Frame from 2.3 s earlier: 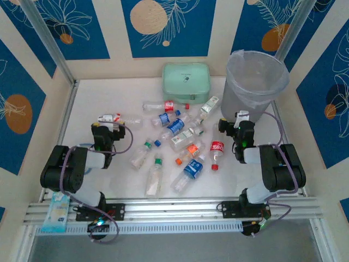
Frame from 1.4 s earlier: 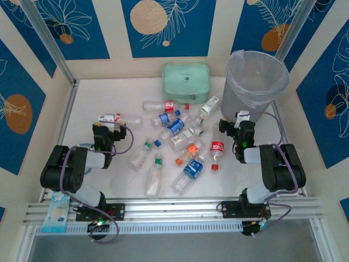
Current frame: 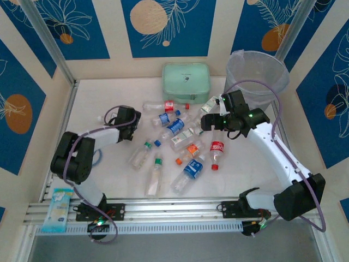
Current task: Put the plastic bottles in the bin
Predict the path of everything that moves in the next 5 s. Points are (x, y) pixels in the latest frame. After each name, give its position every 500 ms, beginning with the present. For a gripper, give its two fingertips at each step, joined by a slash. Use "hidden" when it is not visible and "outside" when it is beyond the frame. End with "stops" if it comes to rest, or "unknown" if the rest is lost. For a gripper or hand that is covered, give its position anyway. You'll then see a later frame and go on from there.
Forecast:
white-capped bottle with red and white label: (121, 120) (119, 118) (131, 89) (170, 97) (177, 96) (190, 94) (218, 86) (247, 78) (248, 90) (246, 97) (245, 98)
robot's left gripper: (131, 132)/(137, 116) (132, 129)/(135, 119) (140, 109)/(147, 104) (170, 120)/(176, 120) (180, 124)/(184, 125) (174, 121)/(186, 123) (151, 128)/(168, 131) (140, 138)/(158, 142) (136, 143)/(155, 146) (133, 149)/(151, 155) (131, 151)/(149, 158)
robot's right gripper: (206, 124)/(226, 123) (207, 125)/(227, 123) (199, 117)/(215, 118) (183, 103)/(191, 106) (177, 97)/(185, 99) (191, 86)/(198, 86) (257, 43)/(268, 45) (248, 71)/(257, 71) (245, 92)/(253, 93) (243, 90)/(258, 92) (249, 69)/(268, 73)

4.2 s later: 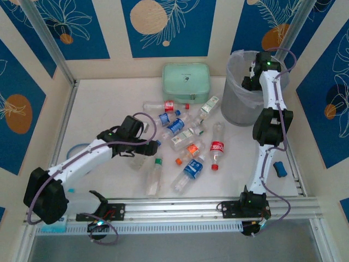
small clear bottle with green neck: (140, 155) (140, 155) (140, 155) (139, 149) (157, 129) (174, 119) (185, 109) (226, 73) (253, 63) hidden hidden
robot's left gripper: (135, 144)/(153, 147) (133, 148)/(151, 154) (130, 156)/(146, 162) (132, 160)/(142, 163) (152, 131)/(161, 133) (170, 129)/(177, 131) (168, 127)/(180, 132) (156, 131)/(173, 136) (144, 145)/(162, 149) (146, 161)/(164, 168) (147, 174)/(165, 182)
robot's right gripper: (245, 92)/(253, 93) (245, 85)/(263, 88) (237, 69)/(256, 73) (208, 98)/(220, 100) (183, 119)/(191, 121) (173, 118)/(182, 122) (177, 115)/(183, 117) (224, 69)/(235, 70) (251, 58)/(263, 59) (241, 85)/(251, 86) (235, 90)/(248, 92)

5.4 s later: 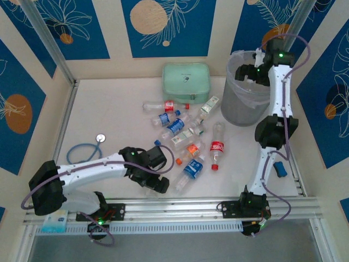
tall clear bottle with green neck: (154, 177) (153, 177) (156, 162) (174, 123) (185, 121) (202, 107) (242, 71) (256, 64) (252, 74) (247, 84) (242, 95)
robot's left gripper: (145, 181)/(163, 189) (143, 187)/(156, 192) (149, 172)/(159, 175) (171, 136)/(180, 138) (184, 134)/(190, 138) (178, 135)/(192, 142) (176, 137)/(190, 145) (172, 140)/(187, 148) (169, 146)/(184, 153) (168, 153)/(183, 162) (171, 159)/(185, 170)
robot's right gripper: (239, 79)/(257, 83) (236, 64)/(256, 67) (228, 76)/(244, 79) (201, 99)/(209, 99) (186, 103)/(192, 104) (193, 95)/(198, 95) (241, 56)/(249, 56) (257, 47)/(265, 48) (247, 75)/(254, 76) (240, 86)/(254, 88) (242, 77)/(261, 80)

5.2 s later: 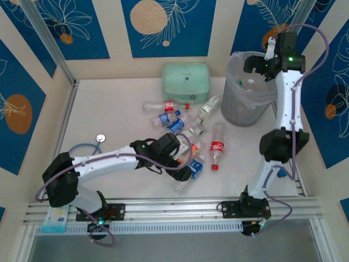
white-capped bottle with blue label: (189, 174) (189, 174) (188, 174) (185, 168) (178, 140) (179, 122) (184, 122) (186, 121) (206, 98) (236, 71) (239, 78)
robot's left gripper: (174, 163)/(188, 175) (178, 178)/(191, 193) (175, 180)/(188, 195) (173, 176)/(181, 185) (162, 146)/(171, 150) (174, 135)/(181, 139) (175, 134)/(181, 137) (177, 134)/(182, 137) (172, 129)/(187, 138) (163, 139)/(179, 145) (158, 146)/(174, 150)
robot's right gripper: (249, 68)/(270, 71) (240, 75)/(262, 77) (233, 81)/(254, 84) (230, 85)/(250, 88) (211, 95)/(225, 96) (187, 112)/(195, 113) (185, 109)/(198, 111) (189, 108)/(194, 109) (200, 90)/(206, 90) (263, 44)/(273, 45) (251, 58)/(259, 59)

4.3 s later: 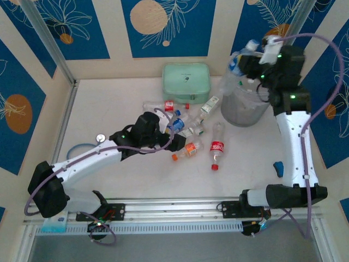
white-capped bottle with blue label: (235, 68) (238, 75) (241, 82) (244, 86) (247, 86) (249, 87) stops
robot's left gripper: (168, 131)/(184, 139) (159, 145)/(176, 149) (159, 146)/(175, 150) (160, 147)/(176, 150) (160, 147)/(176, 150) (159, 143)/(175, 147) (148, 115)/(165, 121) (146, 93)/(158, 103) (148, 100)/(157, 109) (152, 106)/(157, 112) (155, 110)/(158, 114)
robot's right gripper: (242, 58)/(250, 59) (255, 48)/(264, 49) (246, 71)/(253, 72) (243, 76)/(249, 77) (243, 73)/(252, 75) (247, 68)/(266, 73) (227, 83)/(246, 85) (220, 101)/(237, 103) (225, 101)/(244, 103) (223, 105)/(241, 107) (221, 106)/(239, 107)

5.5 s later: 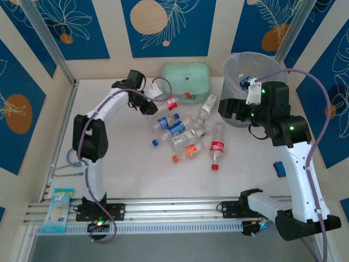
white-capped bottle with blue label: (250, 87) (250, 87) (250, 87) (250, 87) (250, 87) (250, 88) (250, 88) (250, 88) (248, 93) (246, 96) (245, 97)
red-capped bottle with red label: (167, 106) (171, 109) (176, 113) (179, 115) (182, 116) (205, 102) (229, 89) (253, 75) (241, 85) (237, 89) (237, 89)
red-capped Coca-Cola bottle: (217, 145) (217, 145) (217, 145) (217, 145) (217, 145) (217, 145) (217, 145) (217, 145) (216, 149) (217, 153) (216, 153)
grey bin with plastic liner: (251, 90) (251, 90) (251, 90) (251, 90) (251, 90) (251, 90) (251, 90) (251, 90) (245, 94) (243, 97) (243, 97)
robot's left gripper: (154, 108)/(157, 111) (157, 115)/(160, 116) (167, 125)/(169, 126) (170, 129)/(173, 129) (172, 129)/(175, 130) (168, 126)/(177, 129) (165, 130)/(175, 133) (161, 132)/(172, 136) (162, 134)/(173, 137) (161, 134)/(172, 137) (159, 136)/(171, 140)
robot's right gripper: (221, 105)/(240, 106) (199, 97)/(214, 101) (179, 103)/(191, 106) (180, 98)/(192, 101) (186, 97)/(190, 98) (204, 76)/(210, 76) (272, 34)/(279, 35) (261, 59)/(266, 60) (244, 67)/(249, 68) (235, 73)/(239, 74) (239, 75)/(253, 79)

